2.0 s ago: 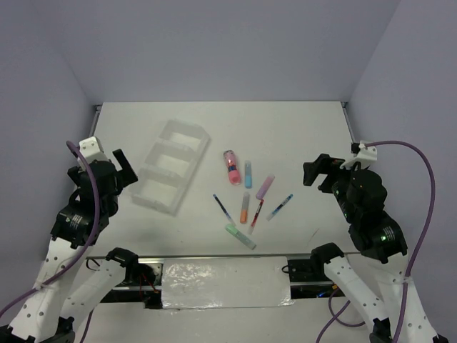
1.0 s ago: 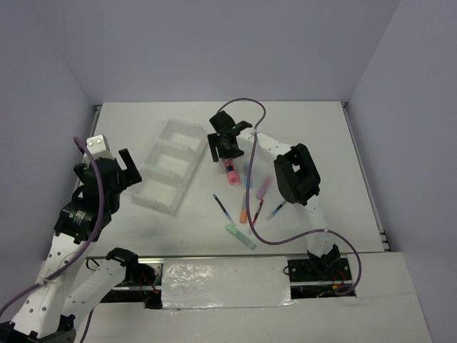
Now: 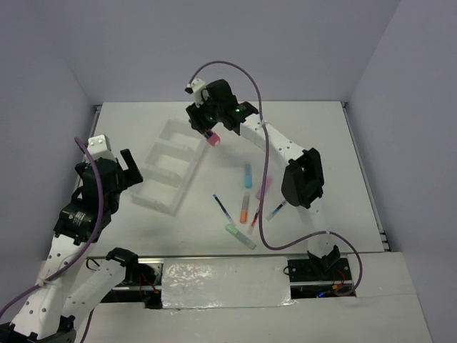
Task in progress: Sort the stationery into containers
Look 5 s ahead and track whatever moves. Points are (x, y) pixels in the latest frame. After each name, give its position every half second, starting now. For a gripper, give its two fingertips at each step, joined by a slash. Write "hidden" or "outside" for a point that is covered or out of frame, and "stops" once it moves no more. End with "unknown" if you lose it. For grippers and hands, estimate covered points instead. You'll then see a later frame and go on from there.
pink-capped tube: (206, 131) (189, 125) (186, 138) stops
blue highlighter: (248, 174) (248, 174) (248, 174) (248, 174) (248, 174) (245, 174) (222, 172) (178, 149) (170, 165) stops
robot's right gripper: (193, 127)/(201, 119) (177, 122)/(184, 113) (172, 129)/(183, 114) (206, 111)/(224, 105) (241, 158)/(254, 157) (244, 171)/(251, 170) (209, 161)/(213, 158) (168, 143)/(172, 140) (192, 153)/(212, 145) (260, 169)/(278, 176) (266, 181)/(273, 184)

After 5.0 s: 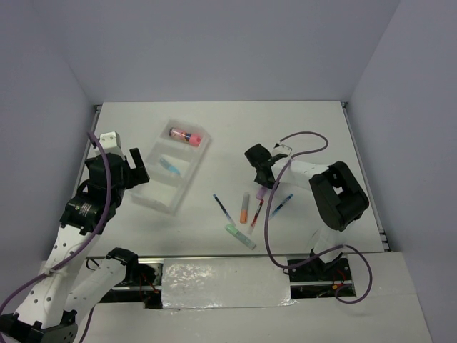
purple highlighter: (265, 186) (238, 163) (173, 157) (175, 161) stops
orange highlighter: (245, 208) (245, 208) (245, 208) (245, 208) (245, 208) (247, 209) (230, 192) (175, 149) (171, 164) stops
robot's right gripper: (265, 181)/(274, 185) (234, 156)/(239, 155) (161, 154)/(164, 150) (162, 156)/(173, 141) (229, 169)/(245, 169) (243, 202)/(252, 202) (226, 185)/(231, 184) (164, 143)/(167, 139) (179, 166)/(193, 151) (228, 236)/(241, 221) (232, 241)/(241, 231)

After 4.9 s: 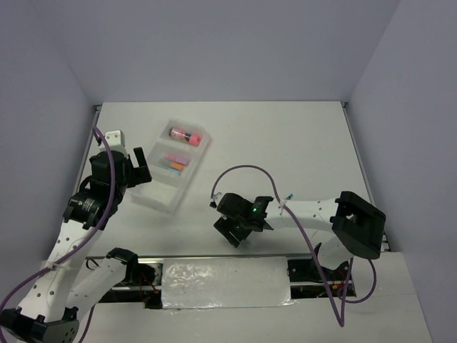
green highlighter: (241, 237) (231, 246) (176, 158) (185, 163) (176, 166) hidden (175, 166) hidden hidden (175, 166) (175, 166)
dark blue pen: hidden (222, 211) (222, 211) (222, 211) (222, 211) (222, 211) (220, 209) (205, 192) (174, 185) (154, 188) (158, 187)
robot's left gripper: (119, 171)/(146, 166) (119, 171)/(146, 166) (119, 171)/(146, 166) (117, 171)/(145, 165) (129, 170)/(155, 165) (196, 194)/(219, 187) (213, 208)/(224, 204) (214, 202)/(214, 202) (149, 176)/(149, 176) (139, 180)/(149, 172) (143, 178)/(164, 167)
robot's right gripper: (231, 242)/(242, 230) (227, 245)/(231, 241) (174, 164)/(177, 159) (173, 152)/(177, 146) (199, 157)/(212, 149) (259, 169)/(281, 169) (272, 177)/(293, 178) (269, 177)/(290, 178) (258, 182)/(278, 181) (253, 184)/(273, 182) (262, 197)/(277, 200)

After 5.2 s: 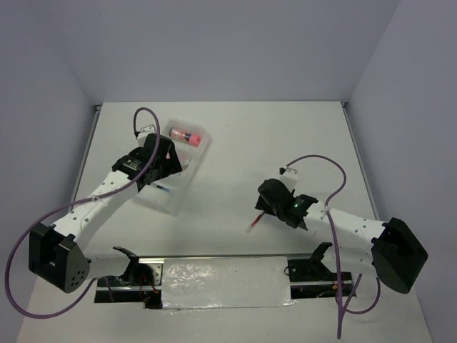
red pen: (258, 217) hidden hidden (190, 197) (152, 180) (156, 194) hidden (156, 194) stops
light blue pen: hidden (280, 207) (280, 207) (280, 207) hidden (280, 207) (280, 207) (280, 206) (276, 203) (197, 172) (151, 181)
robot's left gripper: (151, 174)/(174, 166) (147, 176)/(173, 174) (140, 179)/(166, 178) (108, 176)/(135, 167) (108, 178)/(135, 169) (114, 177)/(141, 168) (241, 179)/(262, 188) (273, 196)/(286, 208) (279, 202)/(280, 202) (169, 149)/(170, 149) (146, 175)/(146, 174)
robot's right gripper: (260, 201)/(274, 205) (248, 216)/(260, 220) (251, 217)/(251, 217) (192, 202)/(192, 202) (155, 179)/(155, 179) (167, 178)/(178, 169) (300, 158)/(320, 166) (318, 180)/(342, 189) (319, 180)/(343, 187) (284, 175)/(308, 177) (272, 174)/(295, 174)

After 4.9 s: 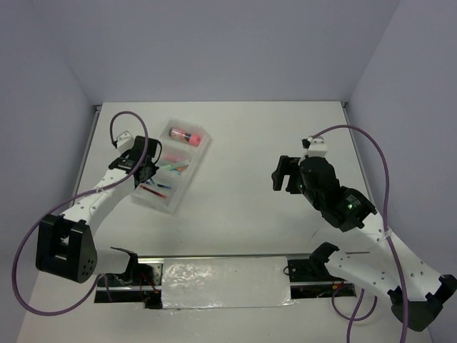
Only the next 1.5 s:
light blue pen: (149, 178) (154, 187) (153, 193) (153, 193)
robot's left gripper: (146, 172)/(147, 171) (139, 183)/(154, 172) (113, 166)/(138, 152) (89, 180)/(117, 168)
robot's right gripper: (273, 174)/(296, 174) (271, 174)/(294, 174) (290, 166)/(317, 166) (330, 175)/(359, 178)

